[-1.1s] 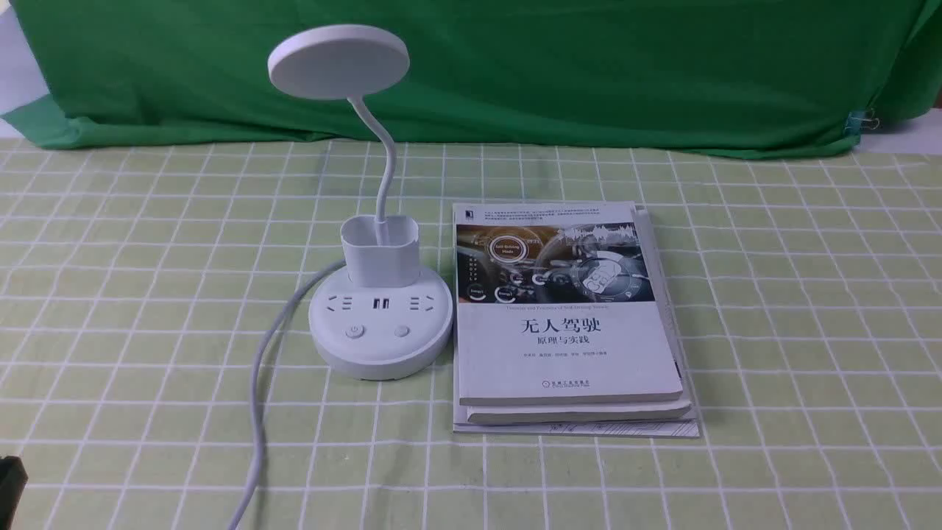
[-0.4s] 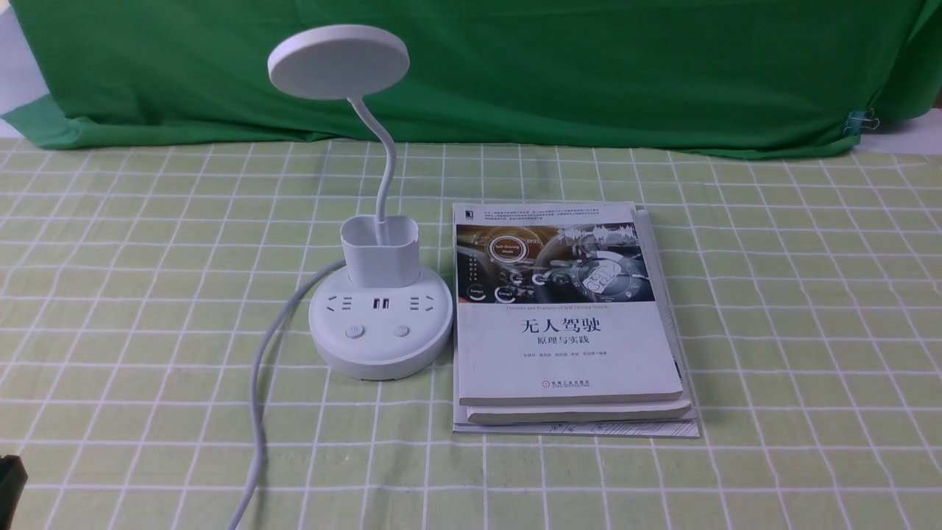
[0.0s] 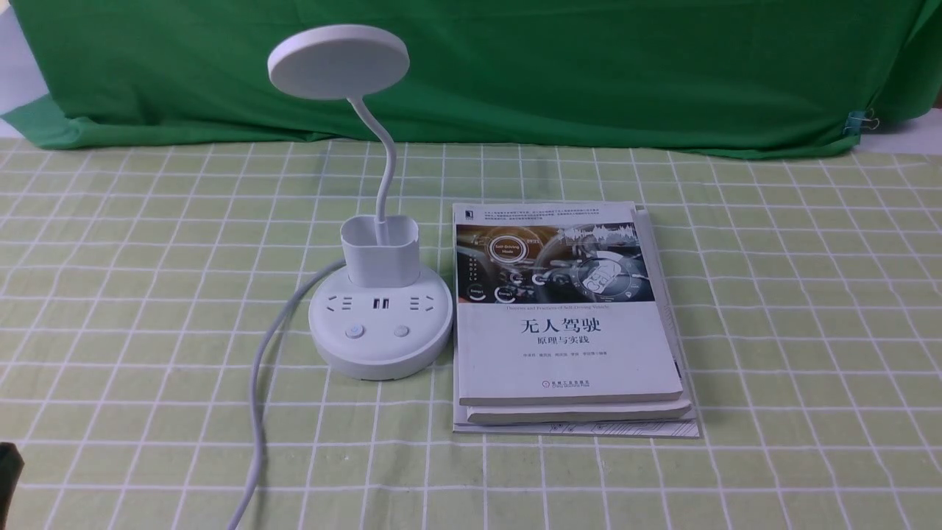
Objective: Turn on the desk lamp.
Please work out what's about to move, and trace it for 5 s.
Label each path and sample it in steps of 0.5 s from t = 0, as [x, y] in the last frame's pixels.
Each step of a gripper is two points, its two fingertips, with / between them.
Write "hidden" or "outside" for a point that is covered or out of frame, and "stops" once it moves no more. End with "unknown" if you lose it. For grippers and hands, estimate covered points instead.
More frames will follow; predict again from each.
robot's left gripper: [3, 458]/[7, 459] outside outside outside/[3, 320] [115, 282]/[118, 282] [314, 337]/[316, 337] [369, 282]/[371, 283] [404, 324]/[406, 324] [407, 319]/[409, 320] [385, 306]/[387, 307] [389, 317]/[391, 317]

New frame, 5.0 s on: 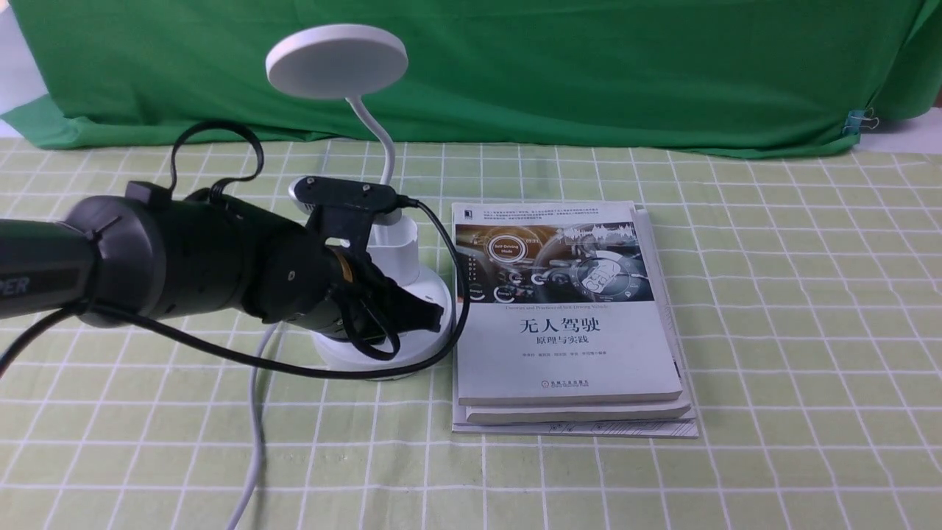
robot's left gripper: [390, 318]/[392, 318] [405, 317]/[407, 317] [409, 318]/[411, 318] [409, 318]/[411, 319] [406, 322]/[407, 322] [415, 319]/[417, 320] [397, 294]/[399, 295] [323, 374]/[325, 374] [131, 338]/[134, 339] [68, 354]/[71, 356] [72, 362]/[75, 363]

